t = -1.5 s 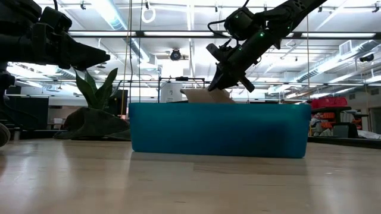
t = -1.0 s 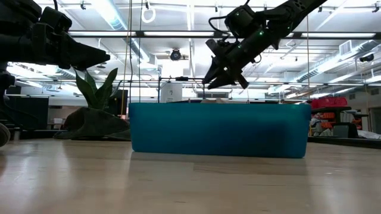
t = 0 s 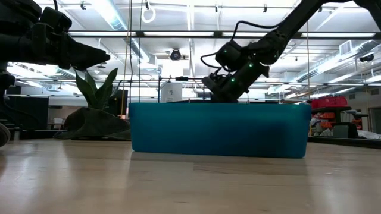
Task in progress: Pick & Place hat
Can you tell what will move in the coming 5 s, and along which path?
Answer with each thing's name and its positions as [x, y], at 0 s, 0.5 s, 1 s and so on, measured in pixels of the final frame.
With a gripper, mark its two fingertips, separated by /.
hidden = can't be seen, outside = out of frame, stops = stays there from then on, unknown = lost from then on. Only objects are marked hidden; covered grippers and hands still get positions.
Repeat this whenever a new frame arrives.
robot's right gripper: [205, 122]/[205, 122] [206, 105]/[207, 105] [207, 79]/[208, 80] [197, 65]/[198, 66] [212, 2]/[211, 4] outside outside outside outside outside [307, 45]/[306, 46]

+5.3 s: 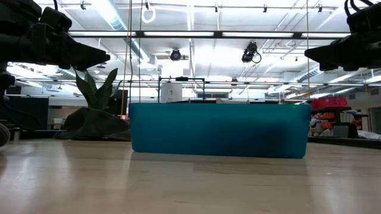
robot's left gripper: [110, 59]/[106, 56] [110, 59]/[106, 56] [110, 59]/[106, 56] [111, 60]/[108, 57] [111, 43]/[107, 34] outside outside outside outside outside outside

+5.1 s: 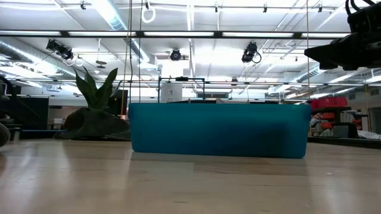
olive flat-top cap: [2, 135] [2, 135] [3, 135] [7, 131] [27, 114] [98, 88] [169, 62] [208, 51] [208, 69] [204, 97] [204, 97]
robot's left gripper: outside outside outside outside outside [105, 47]/[104, 47] [188, 34]/[188, 35] [214, 36]/[213, 37] [216, 35]/[210, 41] [206, 43]/[198, 47] [180, 45]/[177, 45]

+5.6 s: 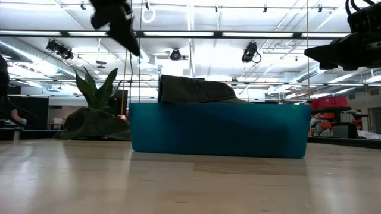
dark green baseball cap: [95, 125] [95, 125] [95, 125] [95, 125] [95, 125] [98, 120] [114, 99] [129, 77] [176, 47] [203, 48] [201, 75]
robot's left gripper: [139, 50]/[139, 53] [119, 72]/[122, 75] [113, 91]/[120, 96] [105, 103]/[113, 108] [102, 116]/[108, 122] [109, 120]/[110, 120] [115, 96]/[115, 96] [135, 55]/[135, 55] [166, 10]/[166, 10] [190, 12]/[190, 12] [202, 46]/[202, 46]

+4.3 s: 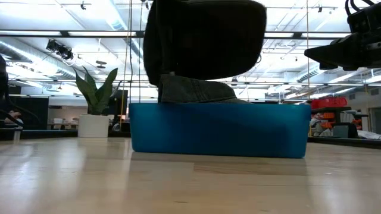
olive flat-top cap: [204, 97] [204, 97] [204, 99] [204, 100] [204, 101] [204, 102] [206, 113] [207, 108] [207, 105] stops
dark green baseball cap: [202, 37] [205, 64] [198, 85] [197, 87] [196, 90] [196, 92] [197, 106] [198, 101] [198, 97] stops
teal plastic bin: [220, 130] [220, 130] [220, 130] [220, 130] [220, 130] [220, 130] [225, 130] stops
robot's left gripper: [186, 5]/[186, 5] [194, 30]/[195, 30] [208, 73]/[208, 73] [207, 75]/[209, 71] [215, 46]/[220, 41] [217, 73]/[217, 73] [218, 143]/[218, 143] [219, 75]/[219, 74] [226, 42]/[226, 41] stops

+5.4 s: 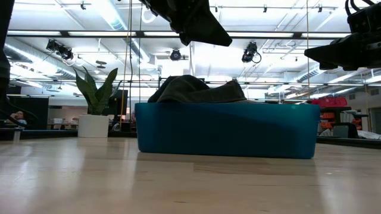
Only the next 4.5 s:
robot's left gripper: [226, 43]/[226, 42] [226, 39]/[226, 38] [207, 8]/[207, 7] outside outside [187, 6]/[186, 4] [183, 5]/[182, 4] outside outside outside

